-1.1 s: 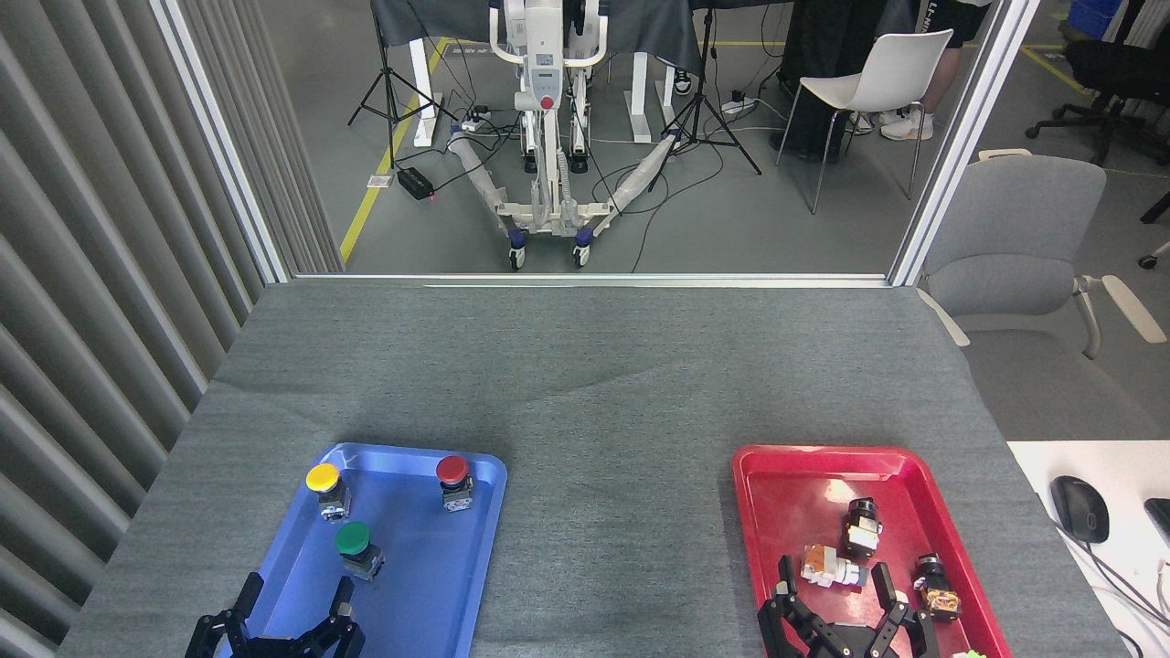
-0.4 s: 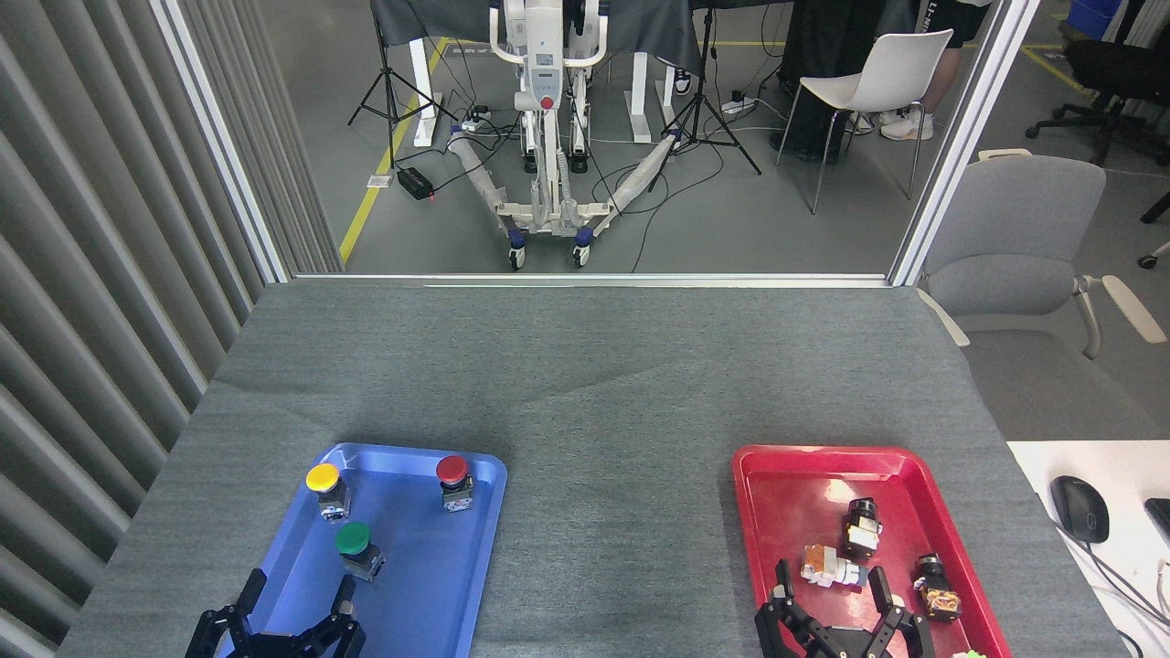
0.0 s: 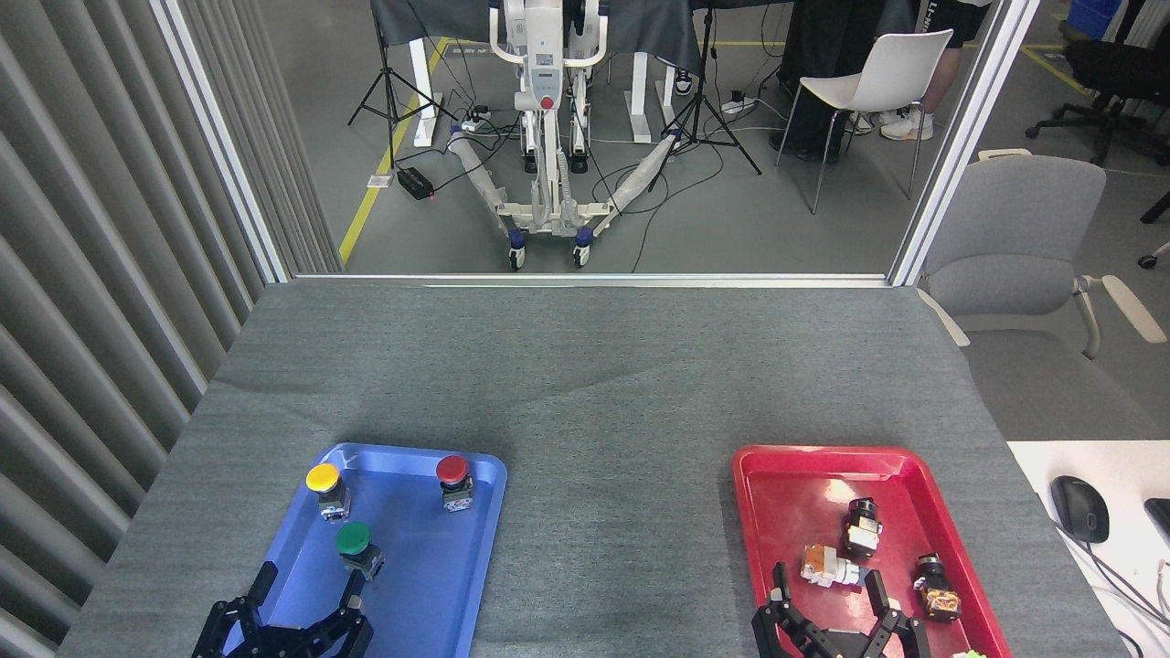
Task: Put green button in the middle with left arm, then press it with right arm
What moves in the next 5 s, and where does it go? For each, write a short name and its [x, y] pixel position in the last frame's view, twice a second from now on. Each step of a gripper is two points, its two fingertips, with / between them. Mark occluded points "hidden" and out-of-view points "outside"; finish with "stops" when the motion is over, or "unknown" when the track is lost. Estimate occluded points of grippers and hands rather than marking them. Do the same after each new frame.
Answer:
green push button: [358, 550] [358, 550] [358, 550] [358, 550] [358, 550] [358, 550] [393, 526] [542, 507] [600, 540] [609, 552] [609, 552]
robot's left gripper: [272, 557]/[352, 563] [274, 560]/[354, 566] [275, 561]/[354, 567] [294, 572]/[369, 578] [328, 549]/[394, 557] [344, 533]/[378, 536] [380, 518]/[380, 518] [566, 482]/[566, 482] [606, 519]/[610, 522] [592, 502]/[641, 549] [526, 476]/[591, 512]

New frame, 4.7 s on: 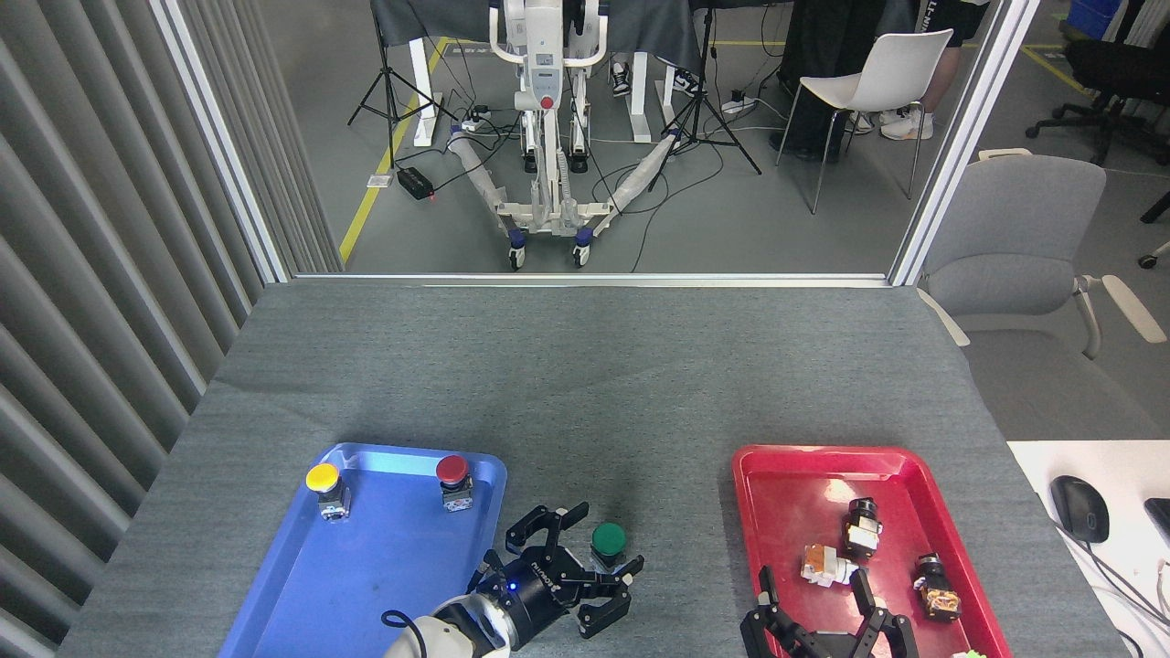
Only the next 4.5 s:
robot's left gripper: [592, 500]/[642, 547] [424, 479]/[500, 496] [278, 556]/[361, 560] stops
robot's right gripper: [851, 569]/[766, 568] [844, 568]/[759, 568] [820, 565]/[756, 566] [739, 547]/[739, 547] [655, 498]/[655, 498] [610, 513]/[610, 513] [608, 537]/[608, 537] [623, 513]/[607, 519] [772, 538]/[695, 546] [837, 586]/[754, 589]

